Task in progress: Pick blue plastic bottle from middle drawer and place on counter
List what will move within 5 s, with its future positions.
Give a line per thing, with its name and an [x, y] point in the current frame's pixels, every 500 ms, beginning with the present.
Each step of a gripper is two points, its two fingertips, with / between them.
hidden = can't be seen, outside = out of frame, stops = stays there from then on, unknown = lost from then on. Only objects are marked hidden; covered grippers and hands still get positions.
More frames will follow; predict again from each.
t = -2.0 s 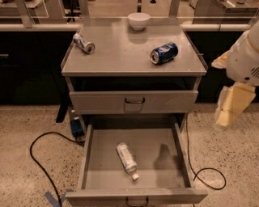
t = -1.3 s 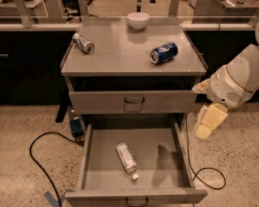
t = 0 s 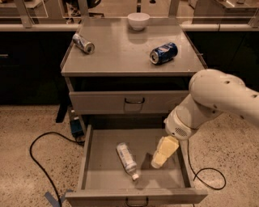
robot gripper: [155, 166]/[164, 121] [149, 164]/[165, 127] [143, 162]/[165, 132] [140, 164]/[162, 135] [129, 172]/[150, 146] [118, 177]/[138, 153] [113, 174]/[134, 151] [107, 172]/[128, 150] [101, 171]/[123, 149] [98, 170]/[120, 148] [100, 169]/[121, 146]

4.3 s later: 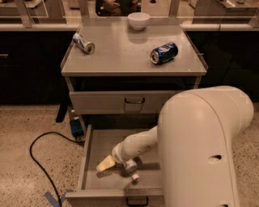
plastic bottle with blue and white label: [127, 160] [127, 160] [127, 160] [127, 160] [127, 160] [127, 160] [126, 160] [121, 162] [119, 163] [118, 162] [117, 161]
robot gripper: [98, 170]/[120, 148] [99, 169]/[121, 147] [103, 166]/[122, 145] [107, 166]/[126, 146] [108, 169]/[127, 149] [107, 172]/[128, 151] [106, 175]/[128, 154] [111, 172]/[123, 159] [113, 169]/[121, 160] [113, 168]/[121, 159] [113, 167]/[120, 158]

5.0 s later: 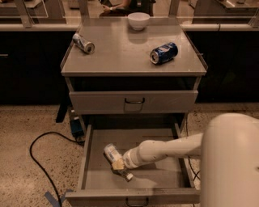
plastic bottle with blue and white label: [117, 161] [113, 142] [105, 132] [98, 124] [93, 110] [84, 78] [77, 49] [75, 41] [79, 41] [98, 39] [113, 35]
robot gripper: [113, 167]/[120, 158] [109, 150]/[117, 140] [102, 142]/[111, 131] [94, 134]/[104, 123] [90, 119]/[100, 107] [81, 88]/[91, 76] [75, 60]/[85, 47] [72, 53]/[82, 40] [75, 53]/[85, 41] [93, 50]/[104, 38] [108, 45]/[119, 36]

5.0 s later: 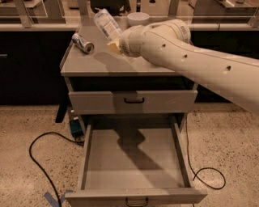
plastic bottle with blue and white label: [113, 35] [126, 38] [140, 47] [136, 42] [132, 37] [127, 34] [120, 38] [118, 45] [116, 44] [114, 43] [110, 44]
blue Pepsi can: hidden [159, 52] [145, 49] [144, 49] [144, 50] [144, 50] [144, 50] hidden hidden [144, 50] [144, 49]
robot gripper: [108, 45]/[119, 36] [120, 47]/[132, 39] [134, 55]/[147, 46] [130, 50]/[143, 42] [125, 46]/[139, 37] [121, 45]/[134, 34] [116, 49]/[128, 36] [114, 55]/[124, 41] [112, 54]/[122, 41] [110, 54]/[120, 40] [108, 54]/[117, 40]

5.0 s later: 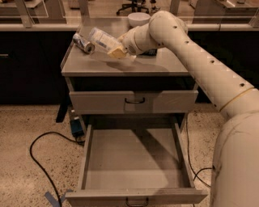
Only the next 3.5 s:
plastic bottle with blue and white label: [110, 44] [107, 51] [105, 53] [105, 54] stops
robot gripper: [108, 54]/[117, 40] [105, 60]/[113, 45] [104, 62]/[111, 47] [103, 63]/[111, 47] [104, 63]/[111, 47] [104, 63]/[111, 47] [104, 63]/[111, 47] [103, 71]/[116, 43]

